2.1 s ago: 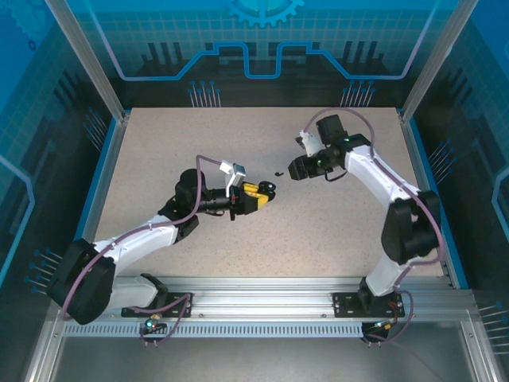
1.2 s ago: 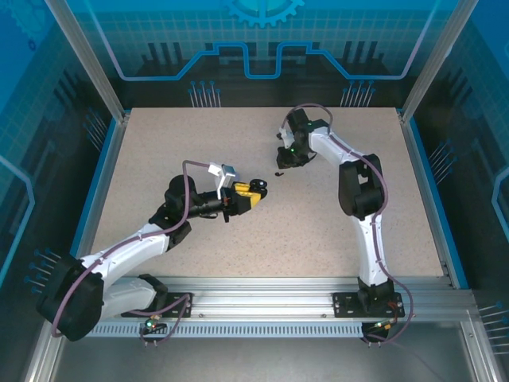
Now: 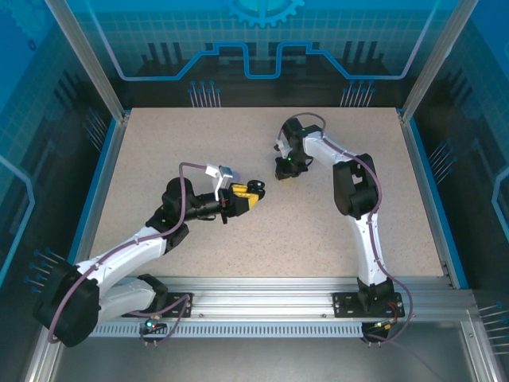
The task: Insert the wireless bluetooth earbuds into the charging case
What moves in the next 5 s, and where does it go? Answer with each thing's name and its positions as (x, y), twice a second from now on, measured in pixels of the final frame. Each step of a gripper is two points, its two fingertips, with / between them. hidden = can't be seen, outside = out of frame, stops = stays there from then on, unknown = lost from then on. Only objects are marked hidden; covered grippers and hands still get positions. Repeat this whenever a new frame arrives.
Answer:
black earbud: (279, 174) hidden hidden (277, 176) (277, 176) (277, 176) (277, 177) (278, 179) (284, 177) (292, 178) hidden
robot's right gripper: (280, 179)/(283, 179) (276, 181)/(279, 180) (273, 170)/(282, 170) (270, 175)/(280, 174) (272, 176)/(281, 175) (272, 176)/(280, 175) (274, 176)/(280, 175) (275, 177)/(280, 176) (283, 174)/(287, 174) (291, 175)/(295, 176) (297, 170)/(301, 171)

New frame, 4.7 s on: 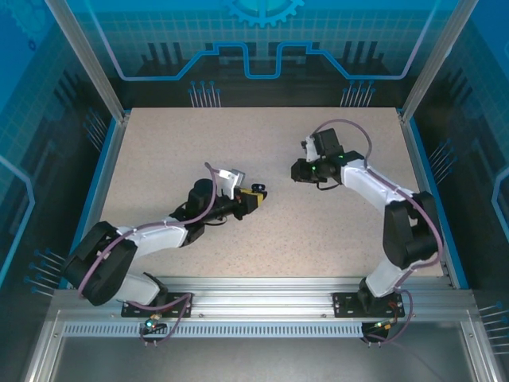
black charging case: (258, 191) (267, 184) (274, 174) (272, 170) stops
black earbud: (295, 179) hidden (287, 168) (274, 169) (272, 169) (271, 169) (271, 169) (271, 169) hidden hidden hidden
robot's left gripper: (258, 195)/(261, 197) (266, 187)/(269, 189) (274, 178)/(276, 181) (274, 174)/(276, 178) stops
robot's right gripper: (293, 174)/(297, 175) (298, 166)/(301, 166) (289, 161)/(292, 160) (277, 162)/(280, 160) (274, 162)/(278, 160) (273, 162)/(277, 160) (273, 162)/(277, 160) (273, 162)/(277, 160) (272, 164)/(276, 162) (272, 167)/(278, 163) (271, 169)/(279, 164)

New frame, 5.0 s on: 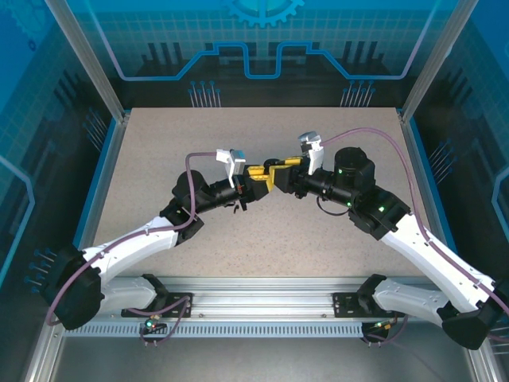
black charging case: (271, 168) (274, 169) (275, 171) (276, 173) (276, 175) stops
robot's left gripper: (273, 173)/(275, 177) (276, 173)/(278, 177) (276, 176)/(278, 180) (275, 177)/(278, 182) (276, 179)/(278, 183) (277, 182)/(279, 187) stops
robot's right gripper: (271, 169)/(279, 164) (271, 170)/(282, 163) (277, 169)/(289, 162) (288, 168)/(300, 163) (285, 173)/(296, 168) (284, 174)/(297, 168) (283, 175)/(298, 167) (285, 175)/(296, 170) (286, 175)/(295, 170) (290, 175)/(300, 170) (285, 177)/(294, 171)

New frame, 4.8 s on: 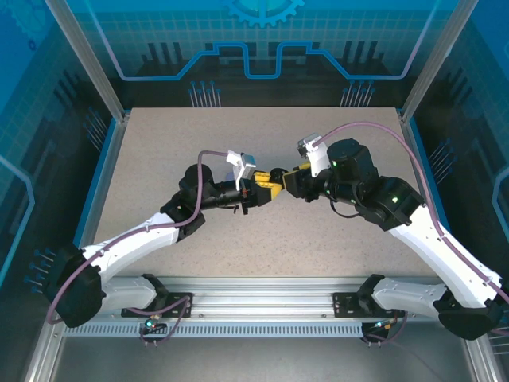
black charging case: (278, 177) (279, 179) (275, 178) (252, 170) (236, 168) (231, 175) stops
black earbud: (282, 181) (282, 183) (278, 182) (256, 173) (240, 171) (236, 178) stops
black earbud: (236, 209) (236, 209) (236, 209) (236, 209) (236, 209) (236, 209) (236, 209) (237, 209) (245, 210) (275, 211) (283, 211)
robot's left gripper: (278, 182)/(280, 186) (280, 186)/(281, 191) (277, 183)/(279, 187) (251, 169)/(254, 172) (235, 173)/(238, 176) (230, 179)/(233, 182) stops
robot's right gripper: (286, 177)/(295, 171) (283, 178)/(292, 172) (294, 176)/(307, 170) (296, 179)/(309, 175) (257, 199)/(269, 196) (229, 202)/(240, 201) (232, 205)/(242, 204) (232, 207)/(241, 206) (240, 207)/(244, 207) (280, 206)/(285, 206) (288, 208)/(297, 208)

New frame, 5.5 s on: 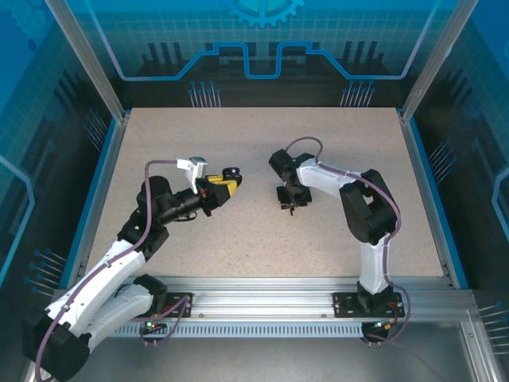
black charging case: (231, 177) (231, 177) (231, 177) (233, 177) (238, 177) (245, 181) (256, 182) (267, 181) (271, 179) stops
black earbud: (236, 180) (236, 180) (236, 180) (237, 180) (243, 180) (250, 184) (260, 185) (271, 184) (275, 183) stops
black earbud: (292, 211) (292, 211) (292, 211) (293, 212) (296, 207) (294, 196) (290, 182) (286, 169) (280, 171) stops
robot's left gripper: (231, 180)/(234, 183) (231, 180)/(234, 183) (231, 180)/(234, 183) (232, 180)/(234, 183) (238, 181)/(241, 183) (246, 185)/(249, 186) (256, 188)/(259, 189) (267, 186)/(270, 188) (271, 183)/(273, 187) stops
robot's right gripper: (288, 207)/(297, 206) (289, 210)/(297, 208) (289, 210)/(295, 209) (291, 210)/(295, 209) (295, 203)/(299, 203) (294, 195)/(297, 196) (290, 173)/(294, 174) (287, 162)/(290, 162) (282, 163)/(284, 162) stops

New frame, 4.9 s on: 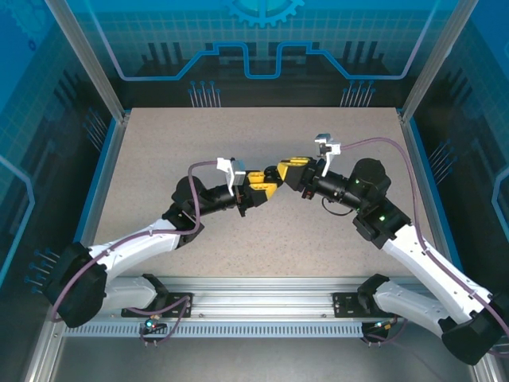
black charging case: (273, 176) (272, 175) (272, 174) (272, 173) (272, 172) (272, 171) (272, 172) (272, 175) (272, 178) (276, 184) (280, 184)
black earbud: (277, 180) (276, 179) (276, 178) (276, 177) (275, 176) (275, 175) hidden hidden (277, 182) (281, 188) (285, 188)
black earbud: (278, 173) (277, 172) (277, 172) (277, 172) (275, 172) (275, 172) (272, 173) (270, 176) (269, 181) (273, 186) (277, 186)
robot's left gripper: (273, 179)/(275, 185) (273, 180)/(275, 185) (273, 177)/(275, 183) (273, 176)/(274, 181) (273, 175)/(274, 181) (272, 174)/(274, 179) (273, 175)/(275, 180) (273, 179)/(275, 184) (271, 182)/(273, 187) (275, 187)/(276, 193) (280, 187)/(281, 193)
robot's right gripper: (280, 165)/(283, 163) (281, 164)/(283, 161) (280, 165)/(282, 162) (279, 165)/(282, 162) (278, 166)/(281, 163) (277, 169)/(280, 165) (275, 172)/(282, 166) (283, 172)/(294, 164) (288, 175)/(301, 168) (293, 172)/(305, 167) (287, 176)/(296, 170)

